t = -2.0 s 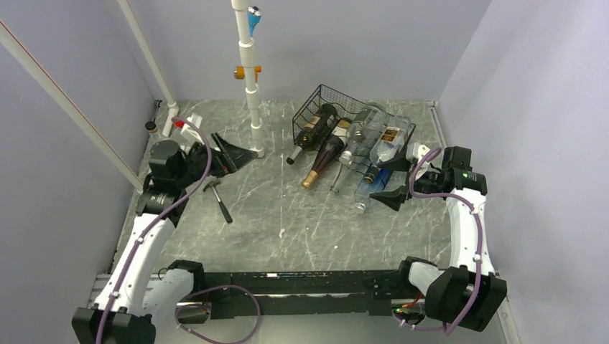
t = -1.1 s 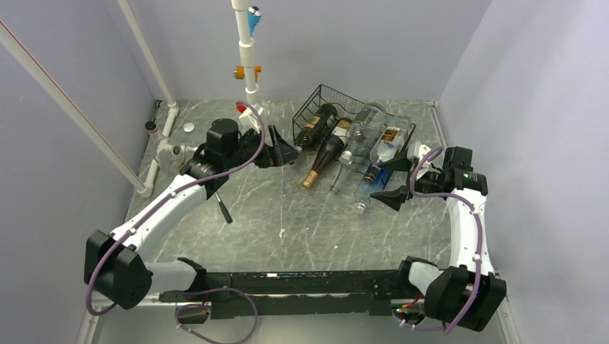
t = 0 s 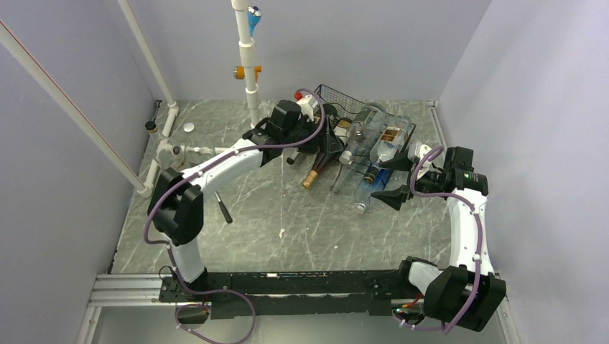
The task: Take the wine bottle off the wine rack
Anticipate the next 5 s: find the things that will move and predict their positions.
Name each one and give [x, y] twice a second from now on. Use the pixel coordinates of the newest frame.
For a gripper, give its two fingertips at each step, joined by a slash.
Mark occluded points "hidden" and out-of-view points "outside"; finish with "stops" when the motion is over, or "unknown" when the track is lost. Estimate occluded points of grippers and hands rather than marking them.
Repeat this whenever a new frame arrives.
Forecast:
round clear bottle with silver cap: [363, 131] [363, 131] [363, 131] [363, 130] [364, 128] [364, 128] [364, 129] [359, 130] [345, 125] [338, 122] [334, 123]
robot's left gripper: [321, 148]/[342, 149] [332, 142]/[352, 141] [343, 146]/[360, 146] [349, 145]/[362, 145] [352, 149]/[364, 149] [353, 149]/[365, 149] [355, 151]/[362, 151] [350, 152]/[357, 153] [338, 144]/[345, 144] [332, 146]/[339, 146] [327, 148]/[334, 148]

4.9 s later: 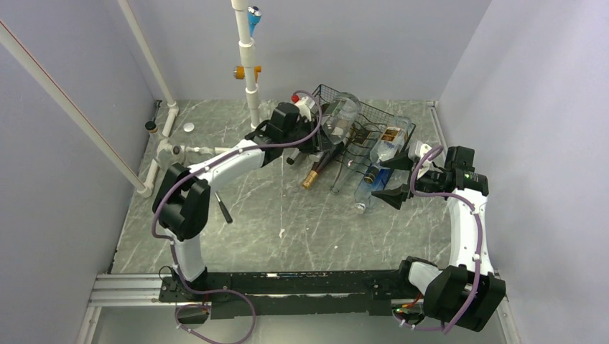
round clear bottle with silver cap: [335, 122] [324, 134] [313, 146] [304, 161] [297, 177] [289, 193] [289, 205] [291, 217] [292, 223] stops
robot's left gripper: [328, 147]/[335, 146] [319, 156]/[325, 156] [306, 169]/[312, 169] [293, 189]/[299, 190] [285, 205]/[291, 205] [280, 218]/[286, 218] [276, 229]/[283, 229] [278, 239]/[284, 238] [279, 242]/[286, 241] stops
robot's right gripper: [372, 192]/[380, 164] [372, 192]/[380, 164] [372, 192]/[380, 164] [373, 190]/[381, 161] [361, 195]/[362, 165] [341, 204]/[337, 174] [323, 210]/[315, 180] [316, 219]/[308, 190] [315, 227]/[307, 199] stops

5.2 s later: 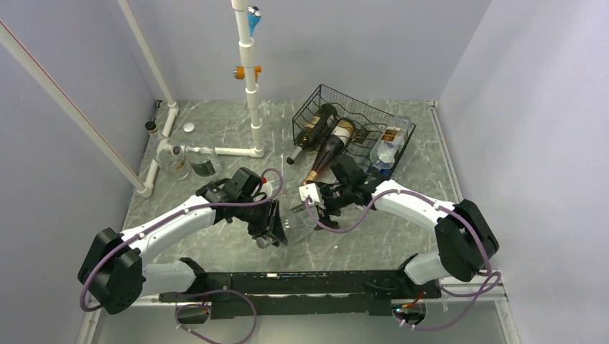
round clear bottle with silver cap: [293, 224] [294, 224] [295, 223] [297, 222] [298, 220] [301, 218] [306, 214] [309, 212] stops
robot's left gripper: [280, 244]/[287, 243] [281, 244]/[290, 243] [284, 242]/[293, 240] [285, 240]/[295, 236] [286, 236]/[296, 231] [288, 233]/[298, 227] [293, 225]/[301, 220] [293, 223]/[300, 221] [288, 203]/[296, 214] [285, 188]/[297, 200] [290, 186]/[301, 202]
robot's right gripper: [314, 229]/[307, 203] [314, 229]/[307, 203] [314, 229]/[306, 203] [313, 229]/[305, 203] [313, 228]/[306, 202] [316, 227]/[309, 202] [321, 228]/[315, 203] [324, 226]/[320, 201] [326, 222]/[323, 196] [332, 217]/[328, 190] [345, 209]/[344, 179]

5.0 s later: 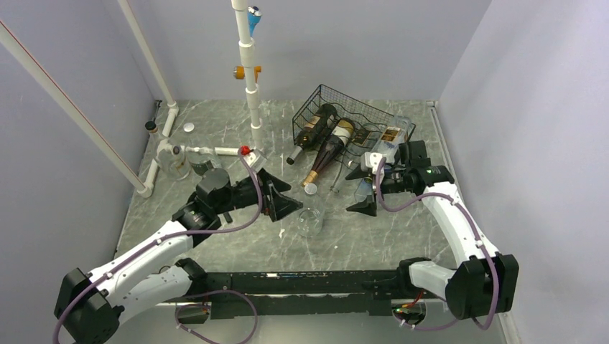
round clear bottle with silver cap: [310, 211] [310, 211] [310, 211] [310, 211] [310, 211] [310, 211] [308, 210] [286, 200] [252, 185] [242, 173] [235, 160]
robot's left gripper: [290, 187]/[302, 204] [296, 186]/[311, 211] [302, 185]/[317, 211] [305, 180]/[322, 205] [309, 183]/[323, 204] [313, 186]/[323, 201] [316, 190]/[322, 197] [290, 176]/[297, 182] [251, 155]/[260, 158] [239, 143]/[248, 145] [230, 131]/[239, 133]

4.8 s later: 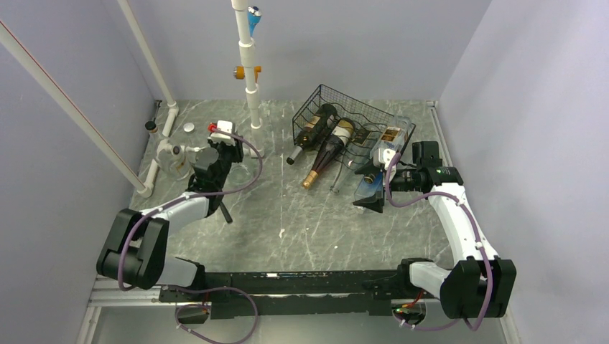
robot's left gripper: [233, 134]/[241, 136] [228, 130]/[237, 131] [226, 127]/[238, 129] [212, 114]/[238, 117] [204, 119]/[235, 124] [220, 134]/[245, 139] [245, 144]/[261, 149] [270, 157]/[281, 160] [303, 158]/[317, 163] [332, 163]/[348, 169] [345, 163]/[363, 170]
robot's right gripper: [353, 202]/[355, 173] [353, 202]/[355, 173] [353, 202]/[355, 173] [353, 202]/[355, 173] [356, 201]/[358, 172] [362, 199]/[366, 170] [371, 193]/[380, 165] [378, 181]/[390, 157] [383, 170]/[399, 153] [388, 162]/[407, 150] [395, 155]/[418, 149]

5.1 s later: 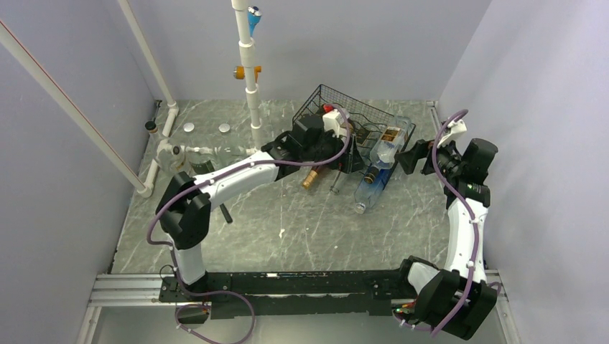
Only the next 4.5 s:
clear bottle with black and gold label: [387, 145] [388, 145] [388, 145] [388, 145] [389, 145] [389, 144] [387, 147] [382, 148] [378, 148] [374, 151]
robot's left gripper: [347, 160]/[367, 167] [358, 160]/[378, 167] [368, 164]/[384, 170] [372, 165]/[383, 168] [373, 170]/[385, 174] [374, 170]/[385, 173] [373, 171]/[381, 174] [367, 167]/[375, 169] [363, 163]/[371, 165] [355, 167]/[362, 170]

